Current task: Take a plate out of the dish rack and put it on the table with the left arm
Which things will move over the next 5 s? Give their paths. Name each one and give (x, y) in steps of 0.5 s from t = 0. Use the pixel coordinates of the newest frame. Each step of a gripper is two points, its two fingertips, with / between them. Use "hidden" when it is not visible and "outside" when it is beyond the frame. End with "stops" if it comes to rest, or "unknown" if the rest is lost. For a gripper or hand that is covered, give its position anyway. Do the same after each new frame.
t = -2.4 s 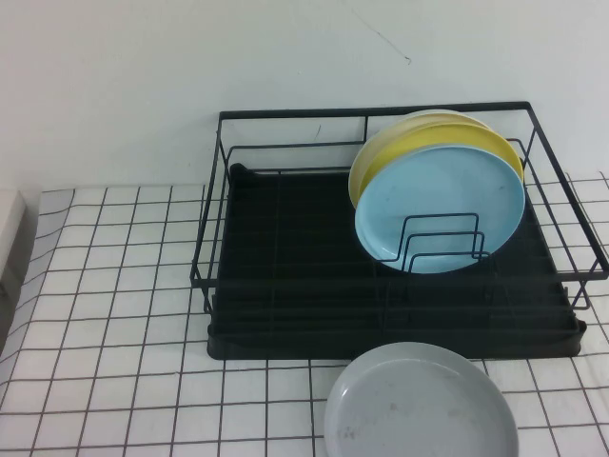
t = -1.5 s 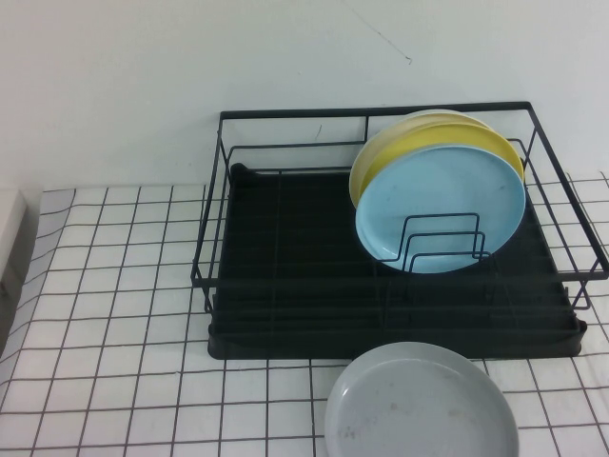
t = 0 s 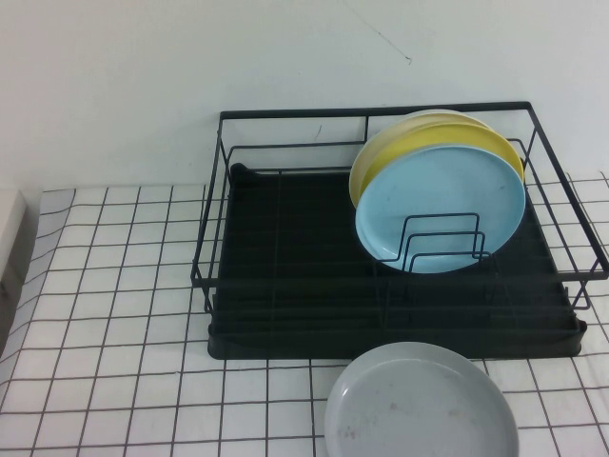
light blue plate: (441, 208) (441, 208) (441, 208) (441, 208) (441, 208) (441, 208) (441, 208) (441, 208) (441, 208) (446, 144) (454, 279)
robot's left gripper: outside outside outside outside (23, 286)/(23, 286) (236, 176)/(237, 176) (357, 153)/(379, 185) (401, 164)/(418, 193) (396, 174)/(401, 183) (405, 91)/(407, 94) (416, 145)/(418, 147)

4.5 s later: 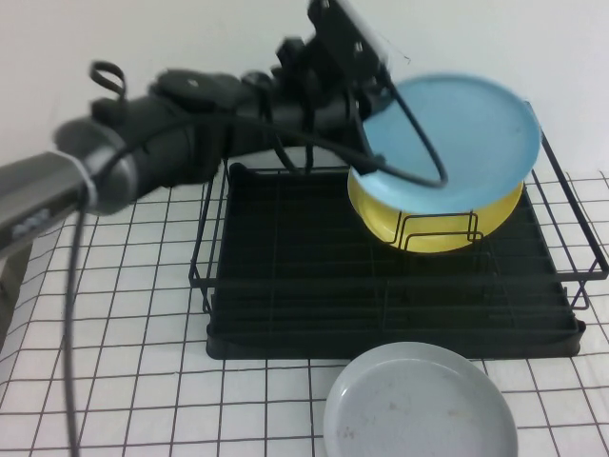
light blue plate: (446, 144) (454, 279) (442, 368) (431, 401) (426, 419) (423, 427) stops
robot's left gripper: (405, 91)/(407, 94) (416, 145)/(418, 147) (369, 346)/(372, 348) (367, 363)/(370, 365) (354, 363)/(385, 378) (368, 327)/(372, 329) (281, 181)/(281, 182) (250, 142)/(251, 142) (204, 145)/(204, 145) outside (12, 409)/(13, 409)

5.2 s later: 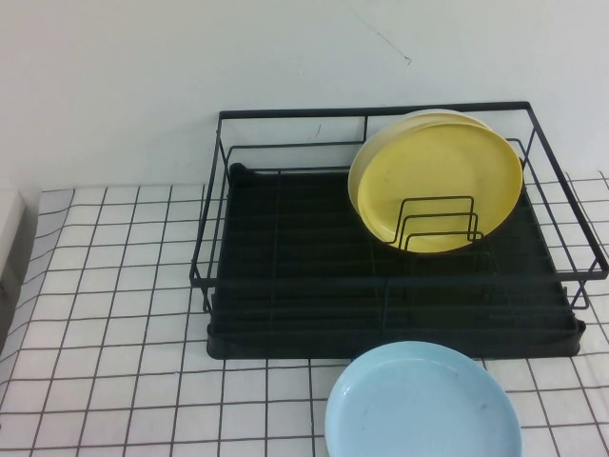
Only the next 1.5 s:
robot's left gripper: (6, 420)/(6, 420) (23, 443)/(24, 443) outside outside

